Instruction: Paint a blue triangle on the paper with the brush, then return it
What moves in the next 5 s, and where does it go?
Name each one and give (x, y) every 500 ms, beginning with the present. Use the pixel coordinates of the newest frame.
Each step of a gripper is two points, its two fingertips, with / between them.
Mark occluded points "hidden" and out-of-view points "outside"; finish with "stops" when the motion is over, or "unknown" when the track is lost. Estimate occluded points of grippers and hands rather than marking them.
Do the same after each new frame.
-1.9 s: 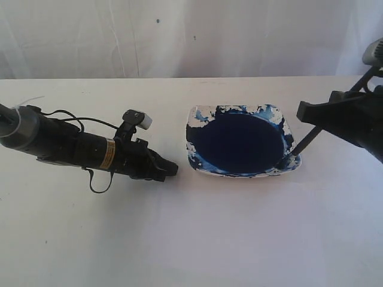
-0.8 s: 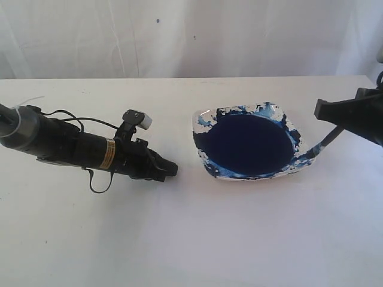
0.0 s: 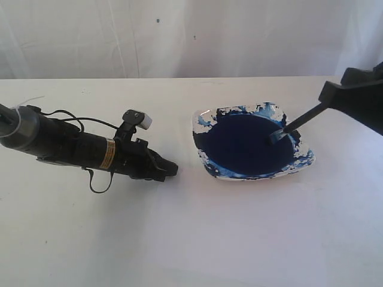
black paintbrush: (339, 99) (297, 129) (274, 152) (274, 151) (275, 148) (269, 158) (276, 153) (281, 147) (276, 148) (272, 156) (271, 160)
robot's right gripper: (346, 75)/(355, 76) (298, 111)/(305, 112) (278, 130)/(285, 131) (280, 128)/(287, 129) (283, 124)/(290, 125) (273, 141)/(280, 142) (284, 130)/(291, 131) (296, 122)/(303, 123) (278, 129)/(285, 130) (272, 133)/(279, 135) (279, 136)/(286, 138)

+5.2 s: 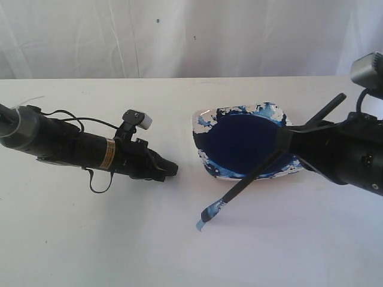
black paintbrush: (274, 157) (279, 159) (289, 156) (300, 148) (301, 146) (302, 143) (299, 132) (281, 158) (273, 164) (272, 157) (267, 160)
robot's right gripper: (281, 134)/(288, 136) (288, 129)/(295, 131) (296, 136)/(304, 138) (318, 122)/(326, 123) (313, 124)/(321, 125) (306, 124)/(314, 125) (301, 115)/(308, 116) (278, 147)/(285, 147) (280, 144)/(287, 145) (279, 132)/(286, 134) (274, 139)/(281, 140)

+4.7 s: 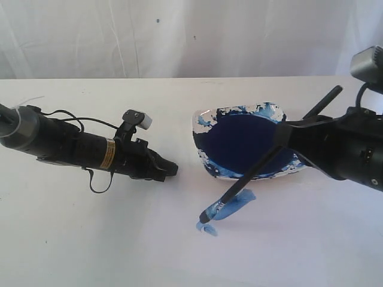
black paintbrush: (271, 154) (264, 165) (266, 161) (263, 166) (292, 180) (327, 189) (335, 183) (329, 145) (300, 140) (294, 143) (296, 144)
robot's right gripper: (279, 130)/(286, 131) (273, 141)/(280, 143) (270, 137)/(278, 137) (266, 144)/(273, 143) (289, 165)/(296, 162) (325, 175)/(333, 173) (336, 174)/(344, 171) (332, 124)/(341, 122) (298, 125)/(306, 123) (293, 127)/(301, 125) (294, 128)/(302, 126)

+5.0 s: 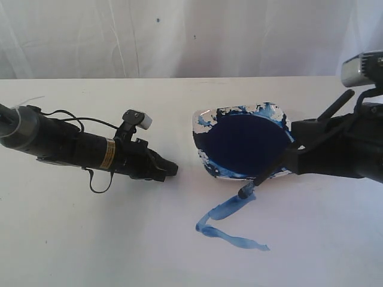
black paintbrush: (296, 144) (303, 144) (315, 151) (331, 172) (339, 184) (346, 197) (345, 183) (343, 162) (337, 145) (322, 146) (306, 147)
robot's right gripper: (294, 128)/(302, 126) (296, 131)/(304, 128) (302, 145)/(310, 143) (321, 167)/(330, 166) (323, 176)/(331, 174) (333, 186)/(342, 184) (343, 198)/(352, 196) (336, 164)/(345, 162) (313, 141)/(322, 138) (298, 136)/(306, 134) (292, 143)/(300, 141)

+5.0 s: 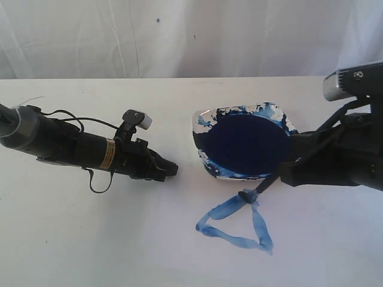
black paintbrush: (306, 147) (320, 162) (333, 177) (340, 190) (345, 203) (348, 190) (340, 143) (303, 140) (286, 127) (302, 99) (345, 89)
robot's right gripper: (292, 143)/(300, 141) (304, 155)/(311, 152) (320, 171)/(329, 169) (325, 189)/(333, 186) (333, 203)/(341, 200) (337, 189)/(345, 185) (332, 127)/(340, 125) (295, 131)/(303, 131) (279, 127)/(287, 127) (301, 66)/(309, 65) (362, 66)/(369, 69)

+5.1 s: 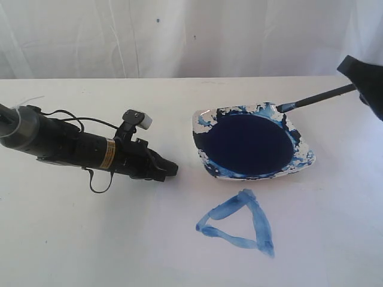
black paintbrush: (353, 87) (333, 106) (317, 120) (325, 128) (320, 139) (310, 152) (306, 156) stops
robot's right gripper: (360, 72)/(367, 76) (345, 94)/(349, 100) (323, 115)/(326, 120) (339, 122)/(341, 128) (337, 137)/(337, 143) (330, 147)/(330, 157) (327, 137)/(328, 164) (311, 118)/(324, 145) outside outside outside

